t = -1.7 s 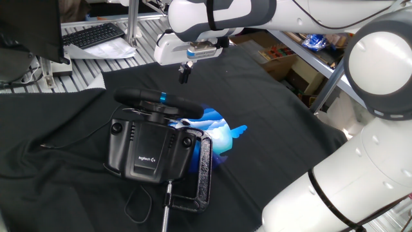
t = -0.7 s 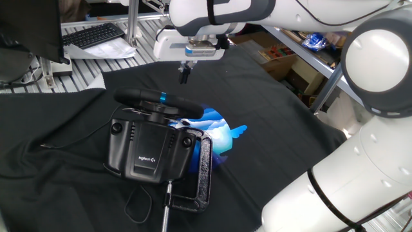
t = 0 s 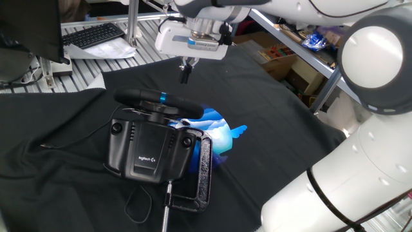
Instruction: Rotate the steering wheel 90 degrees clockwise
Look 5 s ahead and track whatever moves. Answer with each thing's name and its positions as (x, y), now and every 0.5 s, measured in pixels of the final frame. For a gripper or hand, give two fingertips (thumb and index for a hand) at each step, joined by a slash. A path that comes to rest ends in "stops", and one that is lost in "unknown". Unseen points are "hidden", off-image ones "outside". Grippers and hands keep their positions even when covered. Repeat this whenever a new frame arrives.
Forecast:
gripper: (182, 84)/(182, 84) (179, 86)/(179, 86) (174, 87)/(174, 87) (175, 88)/(175, 88) (177, 88)/(177, 88) (179, 88)/(179, 88) (180, 89)/(180, 89) stops

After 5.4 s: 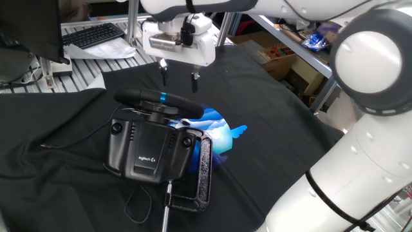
gripper: (194, 93)/(169, 87) (185, 89)/(160, 78) (178, 85)/(152, 73) (179, 83)/(150, 73) (179, 81)/(149, 74) (177, 79)/(146, 76) (173, 80)/(143, 79) (167, 82)/(138, 85) (168, 85)/(140, 89) stops

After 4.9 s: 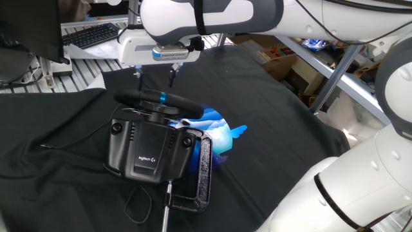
human hand: outside outside outside outside outside outside outside outside (108, 1)/(114, 6) (127, 1)/(133, 5) outside
gripper: (169, 86)/(140, 90) (169, 86)/(140, 90) (169, 86)/(140, 90) (156, 90)/(156, 90) (157, 89)/(157, 89) (157, 86)/(157, 86) (157, 78)/(157, 78) (157, 73)/(157, 73) (165, 72)/(165, 72) (172, 75)/(172, 75) (176, 81)/(176, 81)

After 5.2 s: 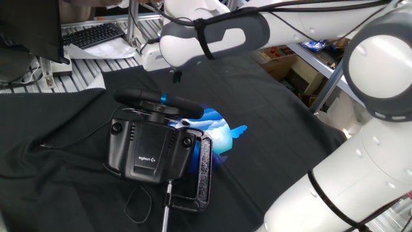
gripper: (176, 82)/(176, 82) (178, 86)/(178, 86) (184, 89)/(184, 89) (186, 94)/(186, 94) (189, 98)/(189, 98) (188, 98)/(188, 98) (186, 98)/(186, 98) (183, 100)/(183, 100) stops

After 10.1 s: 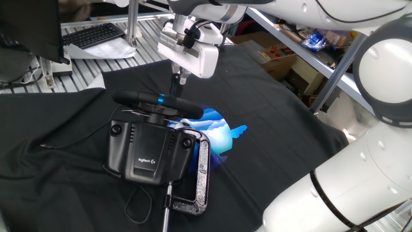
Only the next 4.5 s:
gripper: (175, 97)/(175, 97) (175, 97)/(175, 97) (175, 97)/(175, 97) (182, 103)/(167, 89) (178, 104)/(167, 87) (177, 105)/(166, 88) (177, 108)/(166, 90) (178, 110)/(166, 92) stops

